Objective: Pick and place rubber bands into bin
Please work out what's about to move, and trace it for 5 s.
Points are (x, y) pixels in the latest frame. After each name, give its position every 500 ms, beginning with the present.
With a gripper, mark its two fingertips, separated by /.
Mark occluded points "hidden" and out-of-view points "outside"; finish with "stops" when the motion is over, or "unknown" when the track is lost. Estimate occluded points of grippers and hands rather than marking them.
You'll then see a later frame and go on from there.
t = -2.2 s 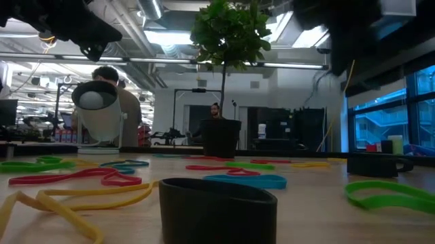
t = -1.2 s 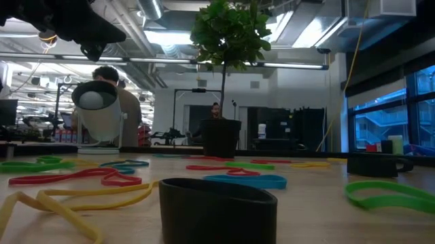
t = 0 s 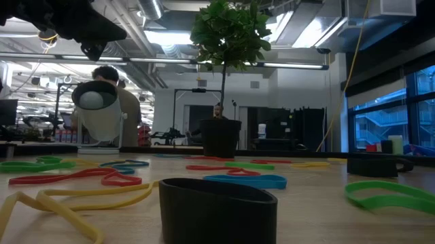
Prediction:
small green rubber band: (49, 160) (49, 160) (49, 160) (49, 160) (51, 159) (60, 153) (108, 107) (207, 53) hidden hidden hidden
robot's left gripper: (126, 35)/(126, 35) (127, 41)/(127, 41) (70, 107)/(67, 106) (45, 149)/(46, 151) (44, 160)/(46, 161) (59, 157)/(59, 157) (119, 105)/(119, 105) (218, 43)/(218, 43) (374, 7)/(374, 7) outside outside
robot's right gripper: outside outside (386, 42)/(386, 43) (365, 45)/(365, 46) (364, 45)/(364, 46) (359, 46)/(359, 47) (360, 64)/(360, 64) (349, 58)/(349, 58) (337, 54)/(337, 54) stops

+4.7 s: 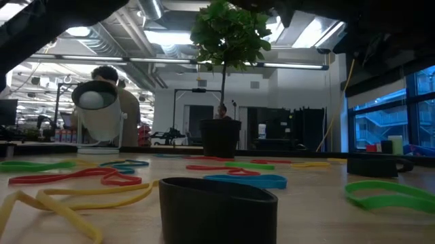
red rubber band: (271, 162) (271, 162) (271, 162) (271, 162) (271, 162) (271, 162) (271, 162) (271, 162) (275, 156) (313, 104) (353, 56)
robot's left gripper: outside outside outside outside (421, 71)/(421, 71) (252, 61)/(252, 61) (154, 53)/(154, 53) (127, 55)/(127, 55) (124, 60)/(124, 60) (121, 58)/(121, 57) (121, 58)/(121, 58)
robot's right gripper: (336, 51)/(336, 51) (336, 51)/(336, 51) (336, 51)/(336, 51) (336, 51)/(336, 51) (337, 52)/(336, 52) (291, 81)/(292, 84) (270, 135)/(275, 135) (265, 163)/(270, 162) (273, 166)/(273, 166) (300, 96)/(301, 96) (429, 19)/(429, 19)

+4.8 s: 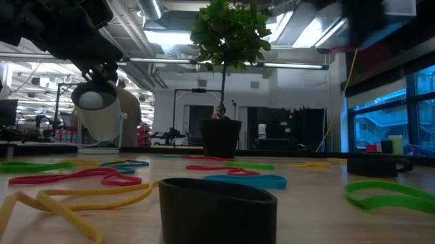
robot's left gripper: (121, 58)/(121, 58) (126, 60)/(126, 60) (137, 57)/(137, 57) (137, 56)/(137, 55) (137, 56)/(137, 55) (137, 56)/(137, 56) (138, 62)/(135, 56) (126, 88)/(123, 82) (75, 124)/(72, 121) (51, 157)/(44, 156) (35, 178)/(29, 179)
robot's right gripper: (360, 47)/(360, 47) outside outside outside outside outside (318, 66)/(318, 66) (302, 100)/(302, 101) (316, 126)/(316, 126) (300, 118)/(300, 118) (294, 114)/(294, 114)

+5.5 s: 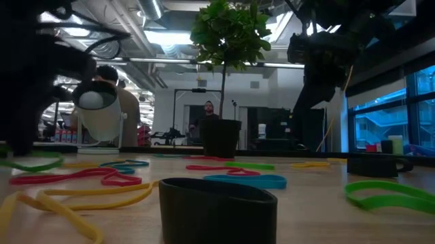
green rubber band: (27, 160) (84, 113) (230, 72) (409, 27) hidden hidden hidden hidden hidden hidden hidden
robot's left gripper: (23, 156)/(23, 156) (76, 100)/(76, 100) (227, 67)/(227, 67) outside outside outside outside (365, 71)/(365, 71) (255, 77)/(255, 77) (180, 62)/(180, 62) (166, 45)/(166, 45)
robot's right gripper: (294, 114)/(294, 114) (309, 109)/(309, 109) (326, 82)/(325, 82) (338, 72)/(338, 73) (345, 61)/(345, 61) (345, 61)/(345, 62) (345, 62)/(345, 62) (342, 66)/(342, 66) (331, 71)/(331, 71) (316, 71)/(316, 71) (314, 76)/(314, 77)

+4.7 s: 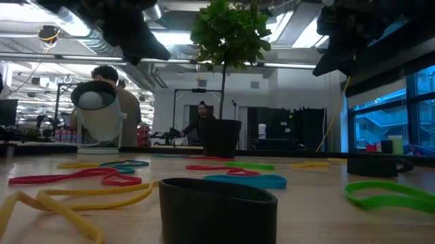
robot's left gripper: (169, 58)/(169, 58) (165, 39)/(165, 39) (166, 41)/(166, 41) (166, 43)/(166, 43) (166, 43)/(166, 43) (166, 43)/(166, 43) (160, 51)/(160, 51) (154, 63)/(154, 63) (139, 42)/(139, 42) (128, 40)/(128, 40) (123, 40)/(123, 40)
robot's right gripper: (315, 74)/(315, 75) (313, 76)/(313, 76) (313, 76)/(313, 76) (311, 74)/(311, 74) (311, 73)/(311, 74) (305, 68)/(305, 68) (294, 61)/(294, 62) (265, 81)/(266, 84) (263, 112)/(269, 114) (306, 152)/(316, 150) (317, 170)/(327, 168)

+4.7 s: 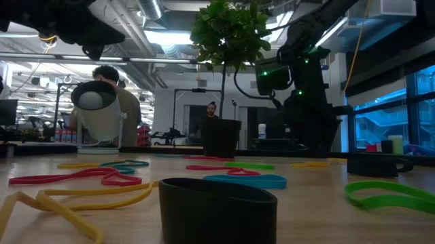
yellow rubber band: (311, 165) (311, 161) (314, 148) (363, 85) hidden hidden hidden hidden hidden hidden hidden
robot's right gripper: (315, 159)/(325, 157) (320, 177)/(326, 176) (317, 141)/(317, 141) (359, 72)/(359, 72) outside outside outside outside (373, 68)/(378, 78) (332, 129)/(337, 133) (364, 171)/(368, 170)

